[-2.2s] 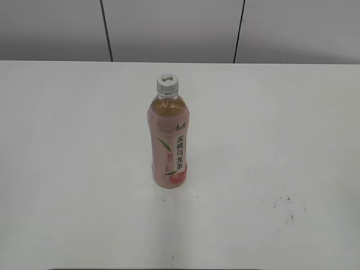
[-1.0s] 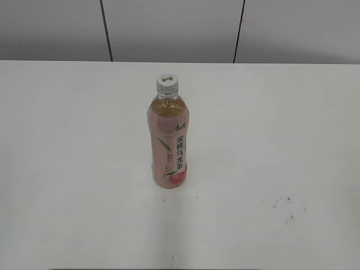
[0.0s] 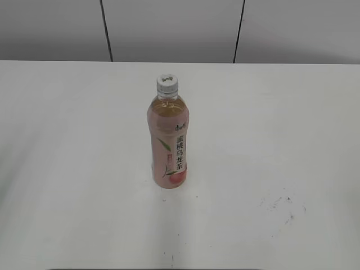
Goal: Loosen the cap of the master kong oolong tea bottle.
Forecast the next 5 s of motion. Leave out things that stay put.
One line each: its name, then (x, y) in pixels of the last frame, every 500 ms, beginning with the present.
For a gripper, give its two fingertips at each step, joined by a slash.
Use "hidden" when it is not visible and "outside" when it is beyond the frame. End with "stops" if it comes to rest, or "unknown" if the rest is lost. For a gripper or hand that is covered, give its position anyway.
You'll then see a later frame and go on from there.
pink oolong tea bottle: (169, 137) (169, 137) (169, 137) (169, 137) (169, 137) (169, 137) (169, 137) (169, 137) (169, 137) (169, 137) (180, 139)
white bottle cap: (168, 83) (168, 83) (168, 83) (168, 83) (168, 83) (168, 83) (168, 83) (168, 83) (168, 83) (168, 83) (181, 85)
robot's left gripper: outside outside (28, 98)/(40, 102) (77, 137)/(91, 146) (102, 149)/(114, 167) (122, 132)/(133, 150) (126, 124)/(144, 149) (149, 143)/(166, 167) (159, 131)/(178, 151) (176, 118)/(191, 135) (182, 122)/(194, 137)

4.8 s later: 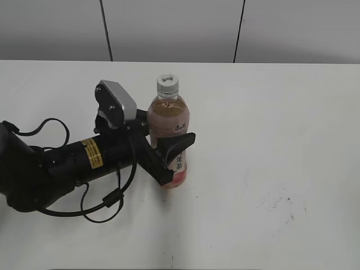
pink oolong tea bottle: (169, 137) (203, 142) (211, 151) (217, 157) stops
white bottle cap: (168, 83) (208, 89) (217, 97) (223, 103) stops
robot's left gripper: (179, 121)/(192, 135) (214, 126)/(226, 144) (226, 139)/(239, 157) stops
robot's right gripper: outside outside outside outside (324, 113)/(354, 108) (213, 91)/(243, 85) (203, 106)/(232, 100) (215, 105)/(229, 98) (224, 110)/(218, 94) (213, 122)/(210, 91) (202, 69)/(240, 60)

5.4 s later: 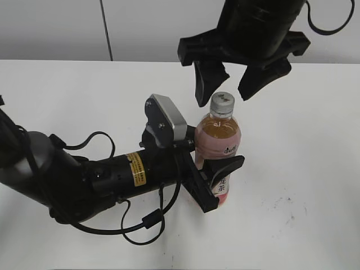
robot's right gripper: (204, 100)/(239, 94) (213, 103)/(230, 99) (223, 109)/(218, 93) (219, 118)/(218, 85) (197, 70)/(234, 65) (216, 111)/(233, 106) (227, 116)/(223, 100) (222, 127)/(216, 96) (199, 89)/(222, 66) (200, 74)/(238, 67) (202, 105)/(236, 98)

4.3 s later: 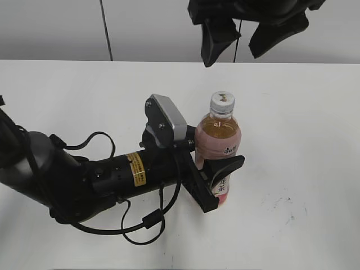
white bottle cap: (223, 102) (223, 102) (223, 102) (223, 102) (223, 102) (223, 102) (223, 102) (223, 102) (215, 89) (250, 65) hidden
robot's right gripper: (209, 62)/(249, 54) (200, 95)/(235, 88) (210, 104)/(227, 100) (219, 112)/(215, 96) (216, 119)/(212, 89) (198, 60)/(235, 51) (207, 104)/(244, 96) (216, 109)/(228, 99) (219, 109)/(214, 94) (218, 73)/(226, 61) (325, 127)/(342, 122)

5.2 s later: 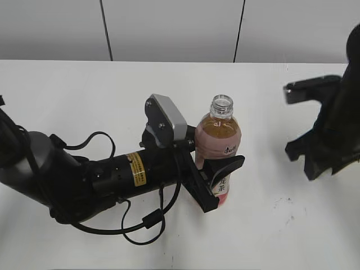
robot's left gripper: (226, 139)/(239, 157) (226, 140)/(240, 158) (224, 135)/(244, 161) (201, 140)/(219, 166) (163, 130)/(180, 155) (76, 73)/(95, 81) outside outside outside stops
robot's right gripper: (313, 171)/(329, 167) (282, 204)/(306, 199) (281, 200)/(310, 194) (288, 179)/(318, 172) (293, 170)/(324, 163) (303, 172)/(334, 163) (331, 169)/outside outside outside stops

